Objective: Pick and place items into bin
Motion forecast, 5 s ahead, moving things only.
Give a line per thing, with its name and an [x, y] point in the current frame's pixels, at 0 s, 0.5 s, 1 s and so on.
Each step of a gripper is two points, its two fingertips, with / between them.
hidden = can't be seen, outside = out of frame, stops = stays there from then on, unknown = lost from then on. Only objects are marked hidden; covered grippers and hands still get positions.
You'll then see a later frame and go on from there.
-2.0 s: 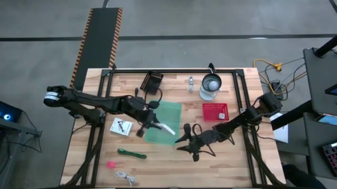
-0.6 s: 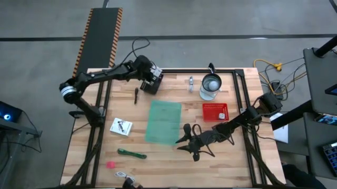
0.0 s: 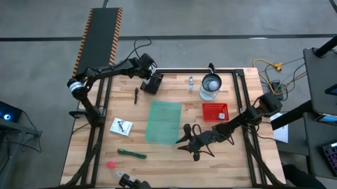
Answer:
robot's left gripper: [148, 74]/[148, 74] [147, 77]/[147, 78] [146, 77]/[148, 78] [147, 78]/[149, 79] [143, 74]/[145, 76] [135, 83]/[137, 85] [133, 107]/[134, 110] [123, 125]/[123, 128] [118, 130]/[118, 133] [123, 133]/[123, 137] [121, 132]/[120, 138]

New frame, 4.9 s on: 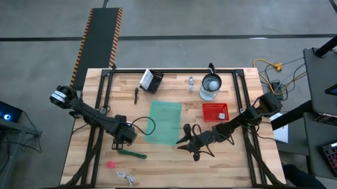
white printed box: [121, 127] [121, 127] [121, 127] [122, 127] [122, 125] [122, 126] [123, 127] [124, 126] [128, 125] [132, 125] [134, 125]
robot's left gripper: [121, 132]/[120, 138] [123, 133]/[122, 138] [122, 132]/[121, 138] [126, 134]/[125, 139] [125, 132]/[124, 137] [125, 133]/[125, 133] [126, 135]/[126, 135] [127, 134]/[127, 134] [127, 132]/[127, 132] [128, 129]/[128, 129] [129, 127]/[129, 127]

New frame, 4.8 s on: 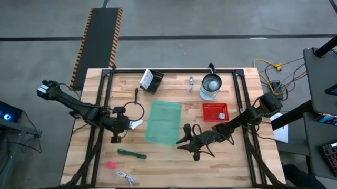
white printed box: [134, 125] [135, 125] [136, 125] [137, 124] [137, 124] [138, 125] [140, 125] [140, 125] [139, 124] [140, 120] [142, 115]
robot's left gripper: [129, 128]/[129, 128] [131, 127]/[131, 127] [131, 127]/[131, 127] [131, 127]/[131, 127] [131, 127]/[131, 127] [132, 127]/[132, 127] [133, 128]/[133, 128] [133, 128]/[133, 128] [133, 128]/[133, 128] [130, 122]/[129, 127] [131, 117]/[130, 123]
robot's right gripper: [177, 147]/[175, 144] [177, 147]/[175, 144] [169, 141]/[168, 135] [151, 133]/[149, 127] [142, 128]/[140, 122] [142, 126]/[140, 120] [142, 127]/[140, 121] [142, 125]/[141, 123] [142, 124]/[142, 124] [143, 120]/[143, 119] [150, 114]/[150, 113]

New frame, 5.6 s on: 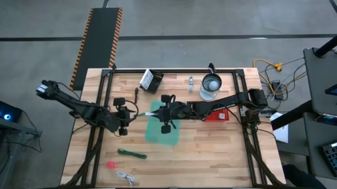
robot's left gripper: [136, 112]/[136, 117] [141, 113]/[141, 118] [143, 113]/[143, 118] [145, 116]/[145, 117] [144, 118]/[144, 119] [144, 119]/[144, 120] [144, 119]/[144, 120] [145, 119]/[144, 119] [145, 118]/[145, 119] [145, 118]/[144, 119] [147, 113]/[147, 114]
robot's right gripper: [151, 114]/[151, 113] [151, 114]/[151, 113] [151, 116]/[151, 115] [151, 116]/[151, 115] [152, 119]/[152, 113] [164, 119]/[164, 113] [178, 129]/[177, 124] [188, 138]/[187, 133] [187, 115]/[187, 115] [199, 105]/[199, 105] [205, 111]/[205, 111]

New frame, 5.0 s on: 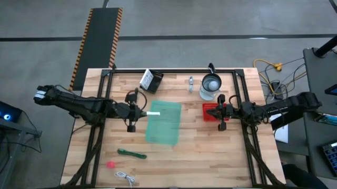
white printed box: [150, 113] [155, 100] [160, 86] [161, 75] [156, 70] [152, 68] [151, 70] [150, 72] [149, 74] stops
robot's left gripper: [147, 113]/[147, 114] [154, 100]/[154, 101] [158, 87]/[159, 87] [160, 76]/[161, 77] [155, 70]/[155, 70] [151, 69]/[151, 69] [148, 73]/[149, 73] [149, 77]/[150, 77] stops

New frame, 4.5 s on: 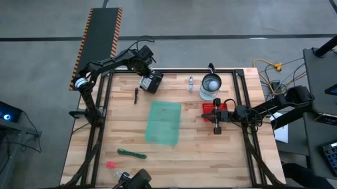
white printed box: [148, 76] [149, 77] [149, 77] [148, 78] [148, 79] [148, 80] [148, 80] [150, 82] stops
robot's left gripper: [147, 76]/[148, 76] [147, 76]/[147, 76] [147, 77]/[148, 77] [147, 77]/[147, 78] [147, 80]/[147, 80] [147, 80]/[148, 80] [146, 79]/[150, 80] [148, 73]/[154, 75] [154, 73]/[159, 77] [159, 82]/[163, 87] [147, 89]/[151, 95]

